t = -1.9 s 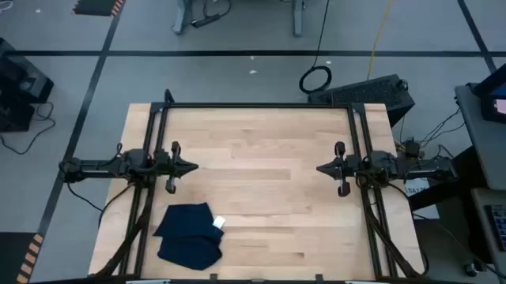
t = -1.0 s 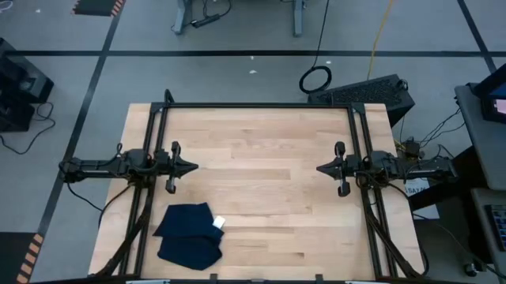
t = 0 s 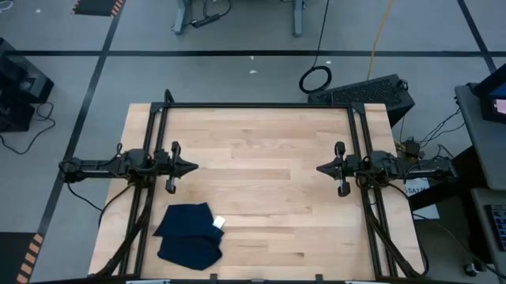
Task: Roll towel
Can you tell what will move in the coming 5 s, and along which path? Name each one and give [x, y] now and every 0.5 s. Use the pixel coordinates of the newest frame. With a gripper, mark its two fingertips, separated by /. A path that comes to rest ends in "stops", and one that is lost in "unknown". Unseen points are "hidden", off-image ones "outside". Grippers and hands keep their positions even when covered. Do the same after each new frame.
robot's left gripper: [198, 167]/[198, 167] [198, 167]/[198, 167] [198, 167]/[198, 167] [198, 167]/[198, 167] [198, 167]/[198, 167] [198, 167]/[198, 167] [198, 166]/[198, 166] [195, 162]/[195, 162] [194, 174]/[194, 179] [198, 202]/[196, 210] [201, 209]/[199, 215]
robot's right gripper: [317, 169]/[317, 169] [316, 169]/[316, 169] [316, 169]/[316, 169] [317, 168]/[317, 168] [320, 163]/[320, 163] [317, 148]/[317, 148] [290, 161]/[290, 161] [268, 183]/[268, 183] [259, 195]/[259, 195] [256, 198]/[256, 198] [256, 200]/[256, 200]

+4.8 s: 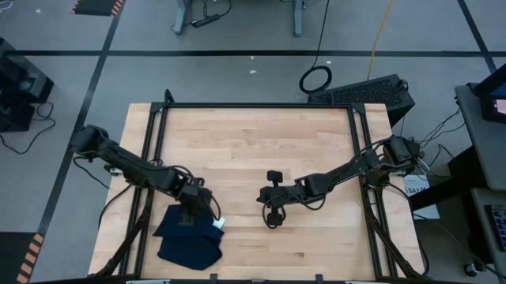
navy blue towel: [189, 235] [201, 222] [213, 208] [225, 195] [231, 196] [234, 194] [240, 195] [247, 193] [254, 190] [259, 187] [260, 186]
robot's left gripper: [202, 207]/[200, 214] [200, 212]/[200, 213] [211, 196]/[210, 196] [219, 174]/[219, 175] [227, 168]/[227, 168] [232, 163]/[232, 164] [235, 165]/[236, 173] [231, 173]/[233, 182] [236, 182]/[236, 183] [244, 174]/[244, 174] [242, 197]/[241, 210]
robot's right gripper: [256, 200]/[256, 200] [256, 200]/[256, 200] [245, 204]/[245, 203] [238, 197]/[240, 189] [237, 192]/[239, 181] [243, 178]/[243, 177] [261, 177]/[261, 177] [281, 189]/[281, 189] [285, 189]/[285, 189] [288, 171]/[288, 171] [289, 162]/[289, 162]

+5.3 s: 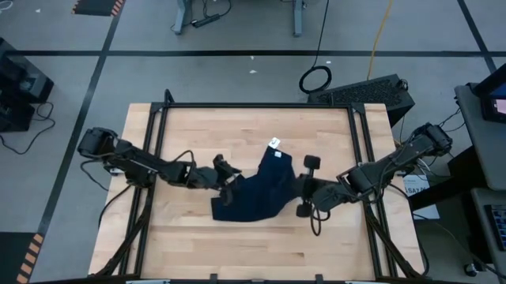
navy blue towel: [259, 190] [260, 191] [262, 192] [260, 189] [247, 174] [244, 186] [249, 200] [252, 200] [252, 200] [256, 203] [259, 204]
robot's left gripper: [242, 172]/[246, 185] [249, 164]/[252, 177] [259, 161]/[263, 172] [268, 168]/[268, 169] [234, 161]/[233, 162] [231, 151]/[231, 152] [246, 159]/[246, 175] [266, 172]/[262, 188] [264, 201]/[263, 202] [255, 205]/[254, 207] [232, 206]/[231, 214]
robot's right gripper: [284, 182]/[284, 182] [290, 200]/[290, 200] [289, 202]/[289, 202] [291, 196]/[291, 196] [298, 170]/[298, 170] [292, 192]/[292, 192] [282, 186]/[282, 186] [276, 188]/[276, 188] [275, 184]/[275, 184] [284, 194]/[284, 194] [294, 209]/[294, 209]

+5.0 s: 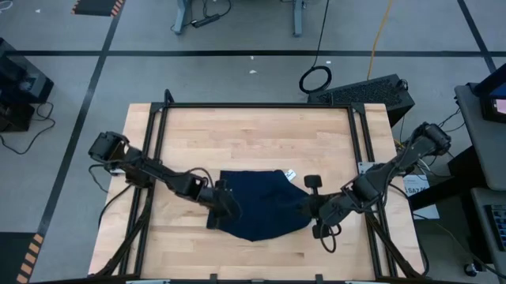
navy blue towel: [259, 204] [259, 204] [261, 198] [259, 191] [258, 190] [258, 190] [258, 190] [259, 190] [260, 192] [262, 197] [263, 201]
robot's left gripper: [232, 206]/[231, 214] [236, 204]/[235, 210] [239, 202]/[239, 205] [234, 193]/[234, 199] [215, 195]/[215, 204] [210, 185]/[211, 193] [217, 185]/[217, 193] [218, 185]/[218, 186] [215, 206]/[215, 206] [209, 221]/[209, 221] [211, 222]/[211, 222]
robot's right gripper: [294, 209]/[294, 209] [293, 210]/[293, 210] [292, 206]/[292, 206] [288, 186]/[288, 186] [289, 197]/[289, 197] [290, 199]/[290, 199] [290, 199]/[290, 199] [291, 198]/[291, 198] [297, 224]/[297, 223] [307, 253]/[307, 248] [318, 267]/[318, 254]

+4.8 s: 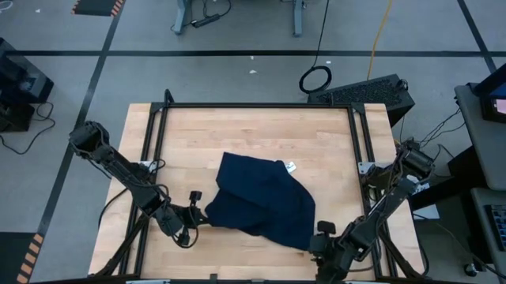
navy blue towel: [263, 201] [263, 201] [263, 201] [263, 201] [263, 203] [263, 204] [263, 205] [265, 200] [275, 173] [275, 136] [269, 120]
robot's left gripper: [211, 223]/[211, 223] [212, 220]/[212, 221] [212, 221]/[212, 221] [212, 221]/[212, 221] [211, 220]/[211, 220] [212, 219]/[211, 220] [212, 219]/[212, 219] [216, 218]/[216, 218] [216, 163]/[216, 163] [209, 107]/[209, 107] [210, 79]/[210, 79]
robot's right gripper: [312, 261]/[312, 251] [316, 252]/[319, 239] [310, 248]/[314, 238] [307, 250]/[309, 244] [312, 253]/[312, 252] [313, 258]/[314, 253] [314, 259]/[314, 255] [311, 251]/[311, 251] [322, 172]/[322, 172] [337, 110]/[337, 110] [335, 100]/[335, 100]

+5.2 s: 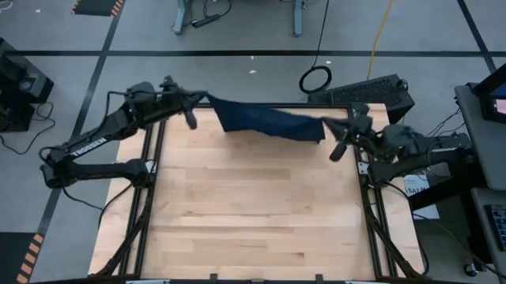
navy blue towel: [266, 121] [256, 149] [253, 171] [257, 183] [257, 189] [255, 189] [255, 189] [255, 190] [257, 196] [261, 211] [263, 213]
robot's left gripper: [206, 94]/[206, 94] [195, 144]/[195, 144] [196, 178]/[196, 179] [196, 207]/[196, 208] [192, 207]/[192, 207] [200, 194]/[200, 194] [200, 200]/[200, 201] [203, 204]/[203, 204] [197, 232]/[197, 232] [195, 242]/[195, 242] [200, 217]/[200, 217]
robot's right gripper: [322, 119]/[322, 119] [306, 165]/[306, 165] [301, 204]/[301, 204] [324, 229]/[324, 229] [318, 219]/[318, 219] [308, 196]/[308, 196] [306, 198]/[306, 198] [306, 204]/[306, 204] [318, 227]/[318, 227] [333, 241]/[333, 241] [326, 211]/[326, 211]

